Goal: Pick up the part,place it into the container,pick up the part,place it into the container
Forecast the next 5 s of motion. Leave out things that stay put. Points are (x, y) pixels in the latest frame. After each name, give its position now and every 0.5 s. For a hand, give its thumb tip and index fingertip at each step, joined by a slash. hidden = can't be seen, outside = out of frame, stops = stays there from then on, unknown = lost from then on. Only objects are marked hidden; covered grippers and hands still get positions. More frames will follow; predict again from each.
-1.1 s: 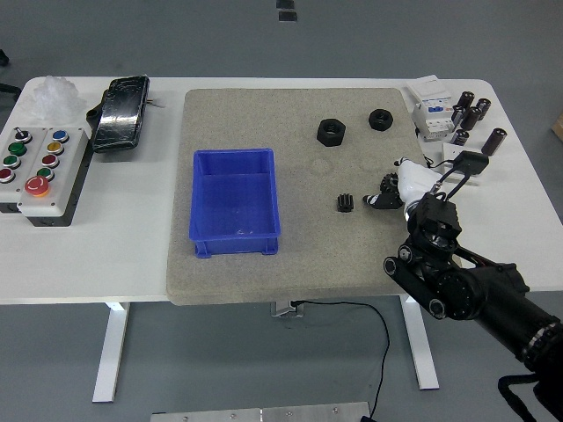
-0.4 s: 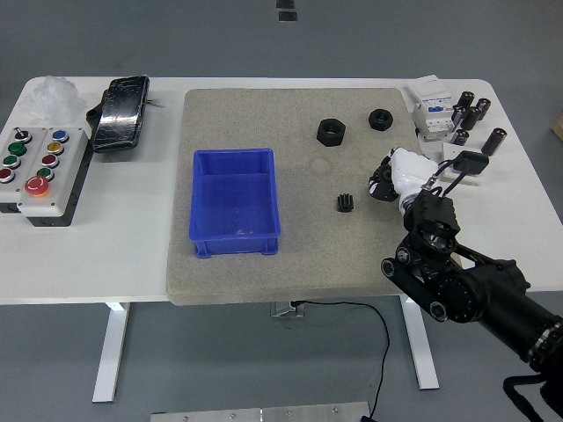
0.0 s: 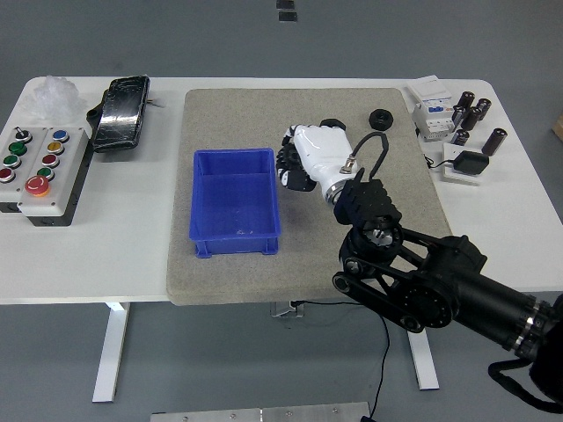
large black gear: (289, 160) (222, 204) (229, 196) (230, 179) stops
small black gear: hidden (345, 203) (345, 203) hidden (345, 203) (326, 193) (279, 169) (253, 195) (244, 196) stops
white and black robot hand: (281, 172)/(281, 156) (216, 219)/(211, 197) (232, 209)/(229, 161) (301, 197)/(314, 154) (335, 212)/(347, 180) (322, 206)/(325, 182) (277, 186)/(277, 158) (255, 199)/(248, 153) (259, 163)/(263, 101) (381, 131)/(404, 101) (472, 146)/(491, 107)

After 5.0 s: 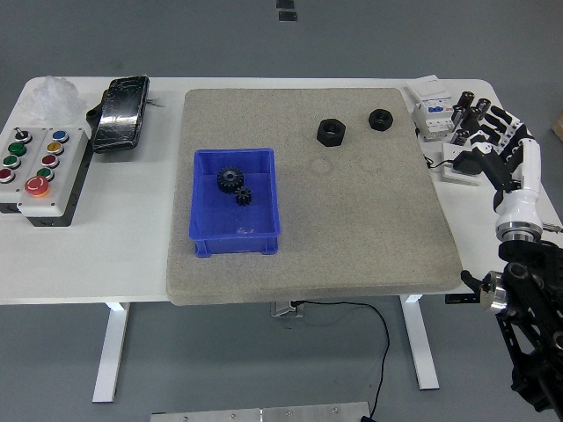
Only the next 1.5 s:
white and black robot hand: (472, 146)/(491, 107) (494, 134)/(514, 107) (497, 135)/(515, 109) (491, 148)/(507, 119)

